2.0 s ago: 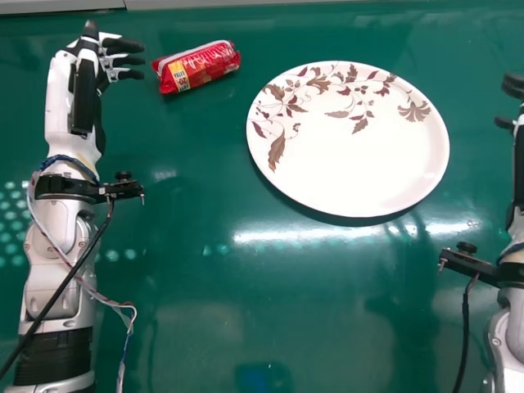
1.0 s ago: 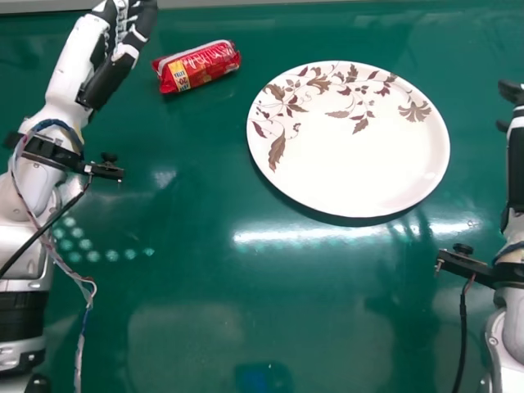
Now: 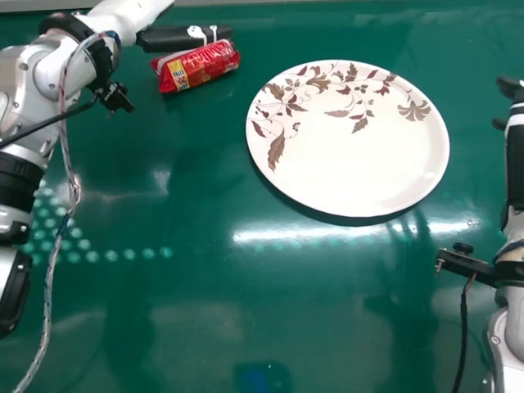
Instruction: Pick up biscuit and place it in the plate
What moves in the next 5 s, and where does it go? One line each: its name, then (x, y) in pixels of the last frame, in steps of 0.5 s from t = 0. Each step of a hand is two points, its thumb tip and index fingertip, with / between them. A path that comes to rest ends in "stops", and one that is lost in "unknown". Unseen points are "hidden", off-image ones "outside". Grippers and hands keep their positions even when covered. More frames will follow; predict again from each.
left robot hand: (231, 32)/(205, 0) (237, 64)/(214, 24) (230, 85)/(210, 47) (231, 73)/(205, 32) (229, 69)/(202, 27) (229, 69)/(201, 28) (230, 74)/(201, 37) (229, 79)/(199, 44) (223, 84)/(192, 48) (214, 86)/(186, 52) (213, 80)/(188, 56)
right robot hand: (522, 89)/(499, 80) (522, 89)/(499, 79) (522, 94)/(499, 84) (522, 97)/(504, 85) (522, 99)/(505, 87) (522, 102)/(508, 90) (522, 107)/(514, 94) (522, 112)/(520, 99) (522, 115)/(522, 102) outside outside

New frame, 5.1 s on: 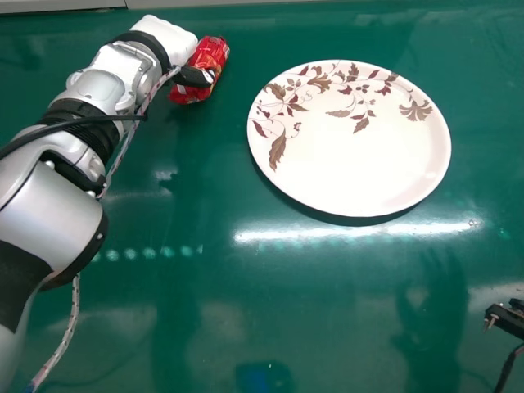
red biscuit packet: (199, 70) (201, 70) (211, 61) (220, 33) (250, 18) (333, 47) (333, 75) (332, 103) (337, 117) (345, 122) (353, 126)
left robot hand: (213, 79)/(189, 56) (215, 79)/(192, 56) (224, 67)/(200, 48) (232, 36)/(208, 18) (263, 20)/(235, 4) (343, 55)/(321, 29) (342, 82)/(324, 56) (341, 109)/(326, 82) (335, 101)/(319, 74) (324, 69)/(305, 43) (314, 37)/(291, 12)

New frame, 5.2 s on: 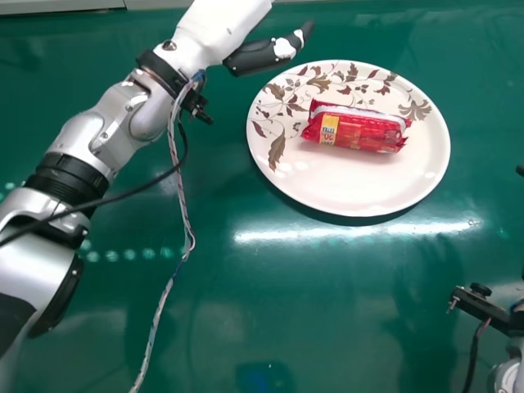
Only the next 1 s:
left robot hand: (310, 24)/(285, 0) (212, 17)/(211, 0) (113, 10)/(138, 0)
right robot hand: (522, 145)/(522, 132) (522, 141)/(510, 128) (521, 138)/(496, 124)

